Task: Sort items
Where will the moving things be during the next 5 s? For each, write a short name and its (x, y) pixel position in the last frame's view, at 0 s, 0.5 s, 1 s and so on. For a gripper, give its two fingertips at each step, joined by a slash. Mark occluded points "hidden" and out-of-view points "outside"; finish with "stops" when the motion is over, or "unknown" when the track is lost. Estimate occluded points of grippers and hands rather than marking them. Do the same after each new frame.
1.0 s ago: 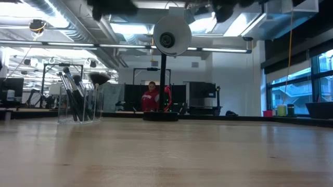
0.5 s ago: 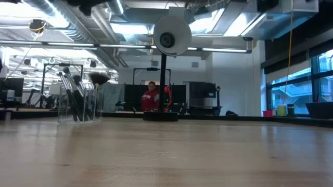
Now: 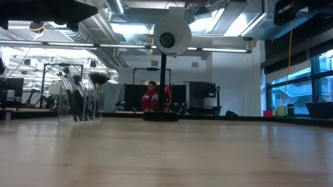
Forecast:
robot's left gripper: (98, 11)/(98, 11) (90, 13)/(90, 13) (89, 19)/(89, 19) (82, 21)/(82, 21) (81, 26)/(81, 26) (82, 29)/(82, 29) (84, 42)/(84, 42) stops
robot's right gripper: outside outside (265, 15)/(265, 15) (268, 23)/(268, 24) (268, 24)/(267, 24) (266, 16)/(266, 16) (271, 13)/(271, 13) (275, 20)/(275, 20) (270, 40)/(269, 40) (265, 53)/(265, 53) (266, 55)/(265, 56)

